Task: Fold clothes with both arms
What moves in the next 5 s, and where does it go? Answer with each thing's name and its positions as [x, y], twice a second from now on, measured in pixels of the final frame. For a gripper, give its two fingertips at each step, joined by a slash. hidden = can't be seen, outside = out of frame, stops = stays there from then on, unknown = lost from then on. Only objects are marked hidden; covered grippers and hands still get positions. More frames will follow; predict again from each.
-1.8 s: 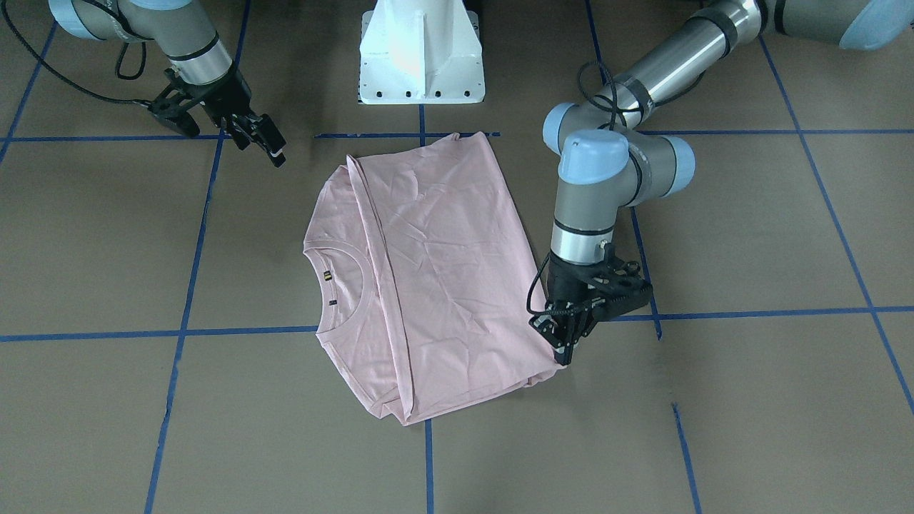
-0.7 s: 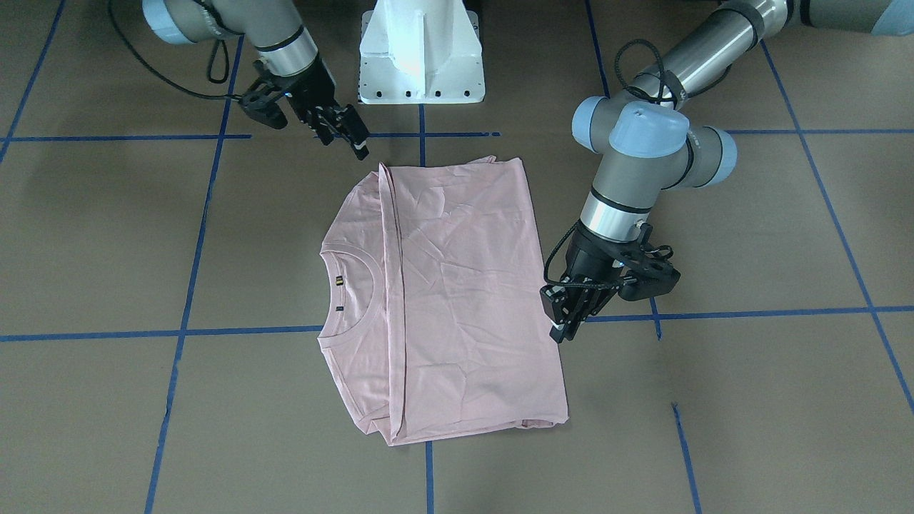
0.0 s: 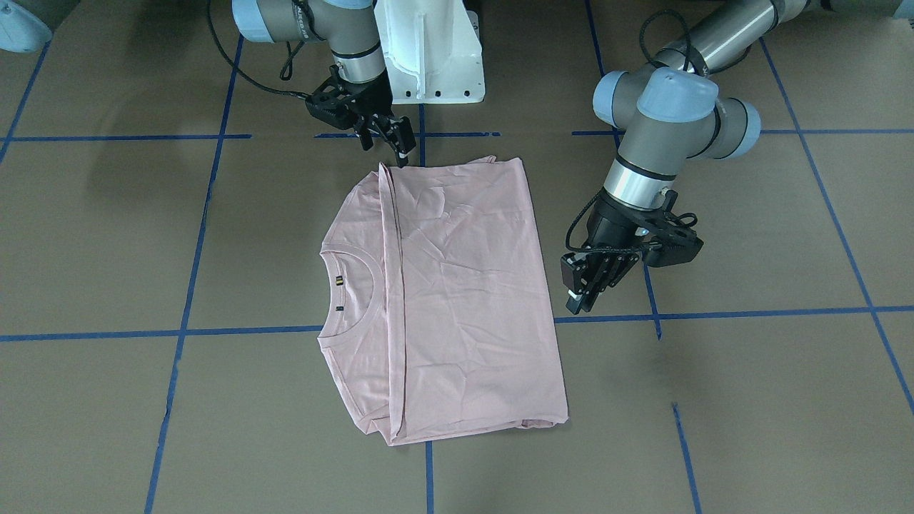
robot's left gripper: [582, 313]/[571, 315] [579, 307]/[568, 310] [578, 305]/[567, 308] [576, 303]/[565, 305] [575, 302]/[564, 305] [575, 302]/[564, 304] [575, 301]/[563, 304] [574, 300]/[562, 303] [563, 286]/[552, 289] [542, 205]/[530, 209] [528, 172]/[514, 177]
robot's right gripper: [403, 166]/[371, 151] [395, 175]/[365, 160] [393, 180]/[364, 165] [393, 184]/[365, 170] [391, 186]/[365, 173] [390, 187]/[364, 175] [390, 188]/[367, 176] [382, 181]/[377, 179] [382, 173]/[381, 173] stops

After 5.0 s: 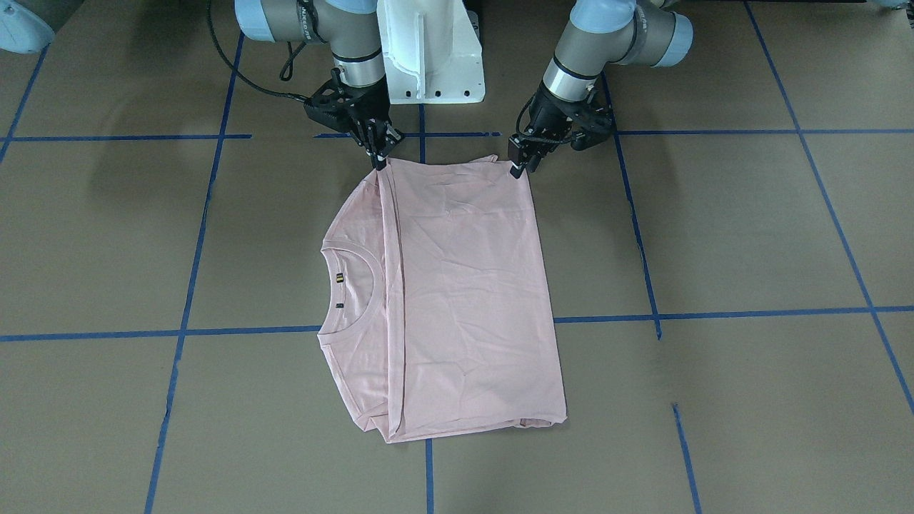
pink T-shirt: [444, 300] [444, 300] [444, 300] [444, 299] [443, 297] [432, 265] [422, 234] [426, 253] [430, 272] [433, 285] [433, 287]
robot's left gripper: [528, 171]/[514, 177] [526, 165]/[511, 171] [526, 165]/[512, 171] [524, 167]/[514, 171] [514, 163]/[513, 163] [494, 105]/[493, 105] [487, 108]/[486, 109] [512, 190]/[511, 190] [522, 246]/[522, 246] [548, 334]/[547, 335] [581, 351]/[562, 357]
robot's right gripper: [381, 169]/[380, 169] [381, 169]/[380, 169] [381, 170]/[380, 169] [381, 170]/[380, 169] [380, 168]/[379, 168] [362, 117]/[362, 117] [348, 139]/[347, 139] [360, 225]/[360, 225] [367, 282]/[366, 281] [375, 353]/[367, 350] [356, 399]/[308, 381]

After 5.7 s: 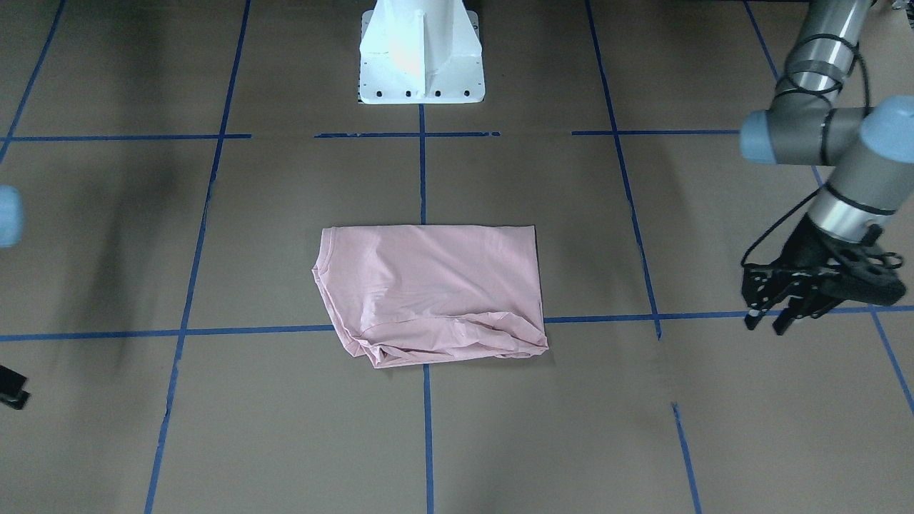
robot's left gripper: [771, 337]/[744, 332] outside outside outside outside outside outside outside/[913, 170] outside/[910, 170] outside/[906, 173] outside/[907, 183]
robot's right gripper: [30, 406]/outside outside outside outside outside outside outside outside outside outside outside

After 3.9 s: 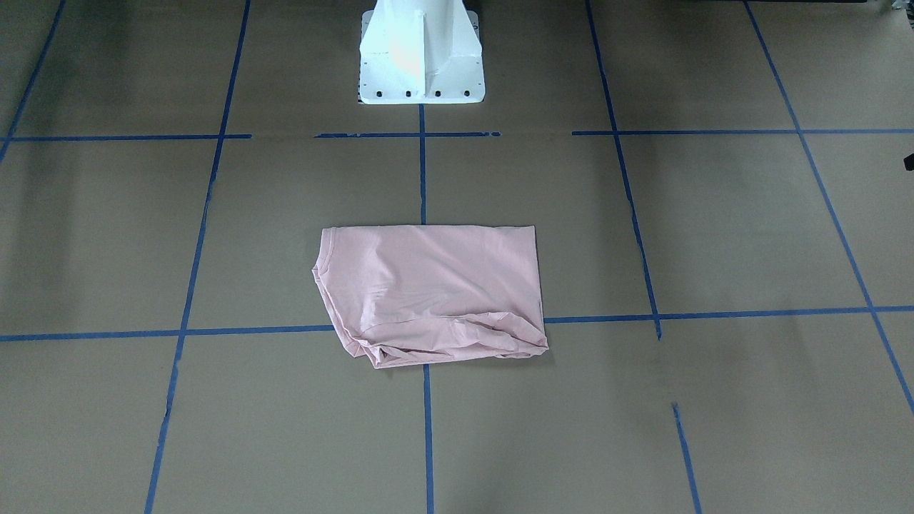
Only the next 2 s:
robot's left gripper: outside/[910, 169] outside/[906, 172] outside/[907, 179] outside outside

